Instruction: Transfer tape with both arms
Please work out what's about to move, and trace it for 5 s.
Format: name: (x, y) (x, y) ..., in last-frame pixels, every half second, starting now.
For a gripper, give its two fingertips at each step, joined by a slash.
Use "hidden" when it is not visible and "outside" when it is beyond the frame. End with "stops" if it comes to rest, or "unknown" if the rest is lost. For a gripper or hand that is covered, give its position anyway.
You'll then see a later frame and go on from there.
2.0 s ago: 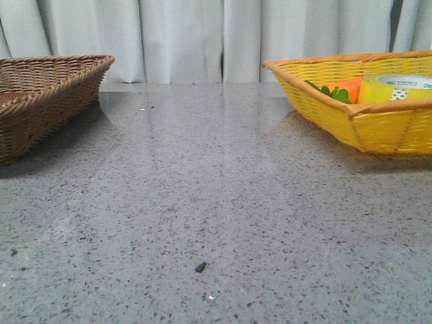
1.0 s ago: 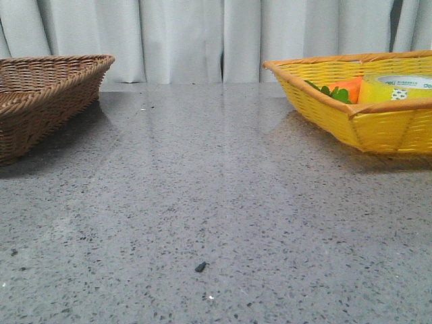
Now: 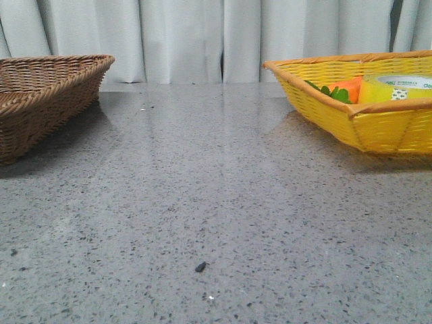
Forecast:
yellow tape roll: (404, 100) (404, 100) (404, 100) (404, 100) (404, 100) (404, 100) (404, 100) (404, 97) (408, 85) hidden hidden
right gripper: outside outside outside outside outside outside outside (371, 55)/(415, 59) (372, 79)/(397, 78) outside outside

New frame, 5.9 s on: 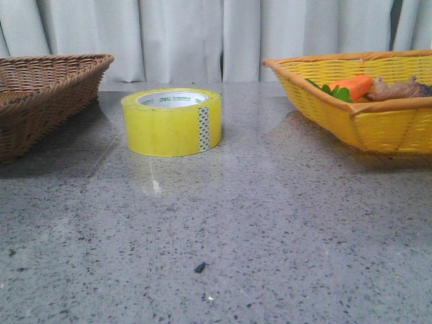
yellow tape roll: (172, 122) (172, 122) (172, 122) (174, 107) (175, 99) hidden (4, 59) (13, 93) stops
left gripper: outside (142, 23)/(167, 16) (129, 91)/(167, 94) (138, 101)/(163, 99) (143, 107)/(161, 103) outside outside outside outside outside outside

